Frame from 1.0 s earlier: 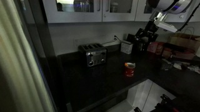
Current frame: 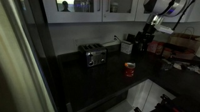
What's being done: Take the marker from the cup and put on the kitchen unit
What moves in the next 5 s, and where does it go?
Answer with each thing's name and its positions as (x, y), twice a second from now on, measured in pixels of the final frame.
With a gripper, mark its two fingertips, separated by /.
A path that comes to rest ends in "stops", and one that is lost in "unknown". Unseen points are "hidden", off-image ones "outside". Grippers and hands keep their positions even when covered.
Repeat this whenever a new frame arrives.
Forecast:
orange marker: (128, 68) (128, 68) (128, 68) (128, 68) (128, 68) (128, 68) (128, 68) (128, 67) (128, 64) (125, 58) (117, 61)
gripper: (144, 47)/(136, 46) (136, 50)/(131, 52) (133, 56)/(130, 59) (130, 60)/(128, 62) (128, 62)/(127, 64) (129, 63)/(128, 65) (128, 65)/(128, 67) (127, 66)/(127, 66) (128, 62)/(127, 63) (125, 55)/(125, 55) (116, 59)/(115, 59)

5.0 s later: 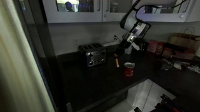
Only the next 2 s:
orange marker: (117, 61) (108, 69) (107, 71) (107, 74) (107, 76)
gripper: (116, 59)/(115, 59) (107, 67)/(106, 67) (106, 69)/(105, 69) (107, 71)/(105, 70) (110, 67)/(105, 66)

